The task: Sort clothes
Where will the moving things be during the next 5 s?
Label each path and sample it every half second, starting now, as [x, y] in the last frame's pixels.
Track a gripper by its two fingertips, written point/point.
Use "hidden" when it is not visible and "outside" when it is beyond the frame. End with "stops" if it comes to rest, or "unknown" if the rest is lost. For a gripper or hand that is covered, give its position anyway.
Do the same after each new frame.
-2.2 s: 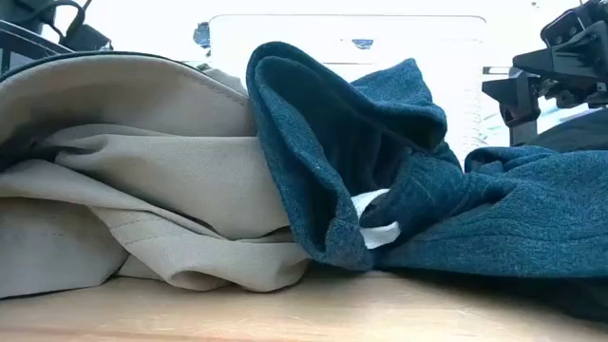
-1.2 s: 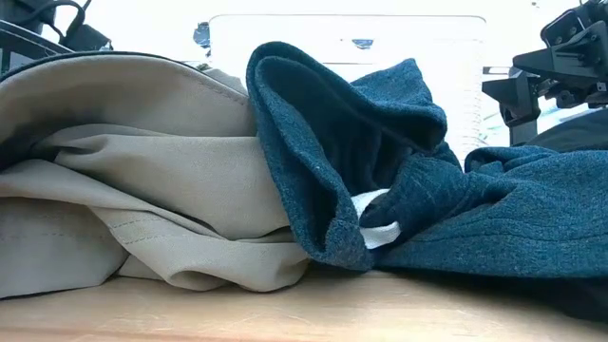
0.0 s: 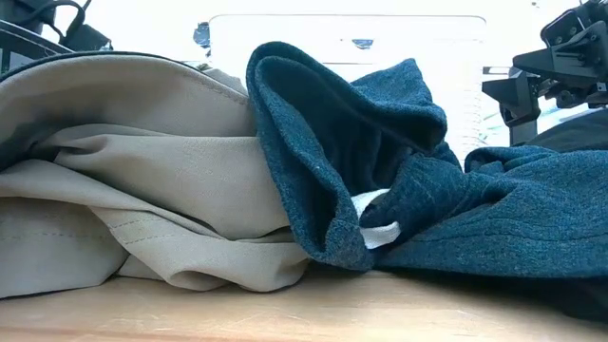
right gripper: [483, 86]/[513, 61] [483, 86]/[513, 61] [483, 86]/[513, 61] [483, 86]/[513, 61] [483, 86]/[513, 61] [482, 87]/[512, 55] [482, 88]/[510, 48] outside outside outside outside

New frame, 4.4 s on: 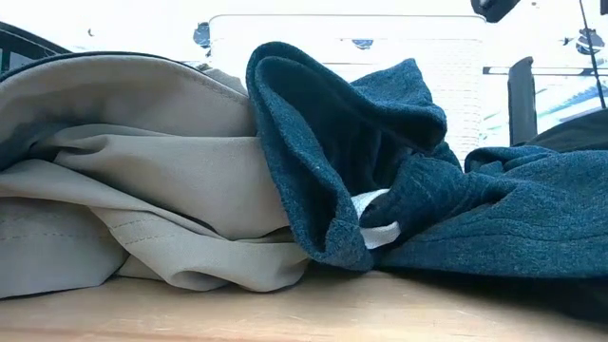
black garment: hidden hidden hidden hidden hidden hidden hidden hidden [27, 15] [66, 20] [116, 26]

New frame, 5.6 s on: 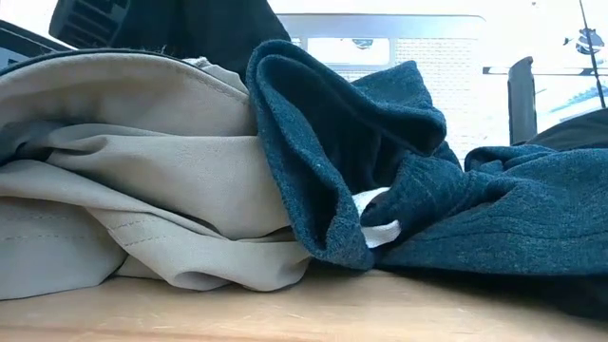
black garment: [176, 33] [230, 19] [281, 25] [265, 76] [234, 133] [241, 132] [233, 122] [204, 101] [181, 84] hidden hidden

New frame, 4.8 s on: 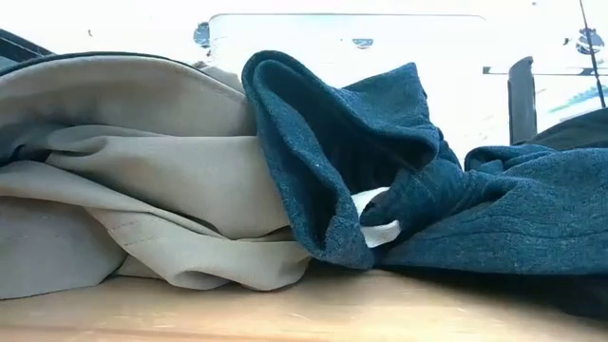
black garment: hidden [336, 43] [359, 62] hidden hidden hidden hidden hidden hidden hidden hidden
blue-gray knit sweater: [418, 176] [418, 176] [418, 176] [418, 176] [418, 176] [418, 176] [418, 176] [424, 173] [437, 156] [378, 129] [274, 131]
dark olive garment: [556, 209] [556, 209] [556, 209] [556, 209] [556, 209] [556, 210] [556, 212] [556, 210] [552, 200] [524, 185] [460, 185]
left gripper: outside [226, 22]/[232, 14] [209, 22]/[216, 13] [203, 32]/[209, 23] [196, 32]/[203, 23] [200, 28]/[206, 19] [210, 28]/[217, 19] [211, 27]/[217, 18] [213, 21]/[219, 12] outside outside
right gripper: outside outside outside outside outside outside [540, 53]/[581, 79] [542, 38]/[579, 69] outside outside outside

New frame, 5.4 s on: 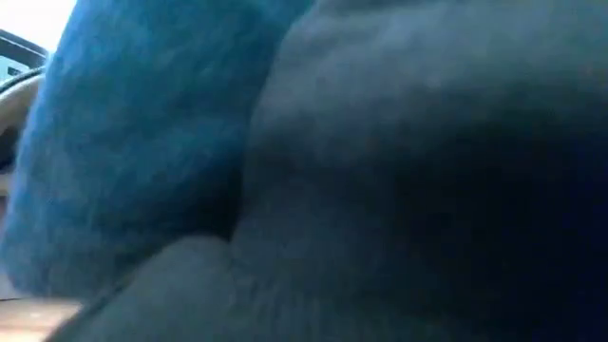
blue-gray knit sweater: [190, 133] [189, 133] [190, 130] [190, 131] [190, 132] [190, 133] [181, 147] [228, 155] [276, 163] [297, 169] [302, 171]
dark olive garment: [409, 185] [408, 186] [409, 185] [409, 185] [409, 185] [409, 185] [418, 190] [488, 230] [557, 269] [590, 311] [589, 321]

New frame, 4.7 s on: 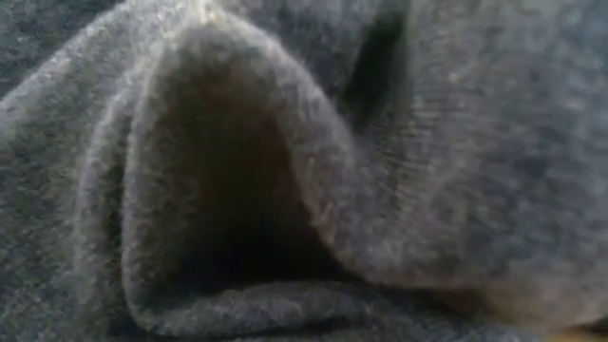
dark olive garment: [594, 328] [590, 323] [591, 325] hidden [498, 3] [494, 4] [494, 5] [495, 5] [496, 5] [486, 5] [489, 12]

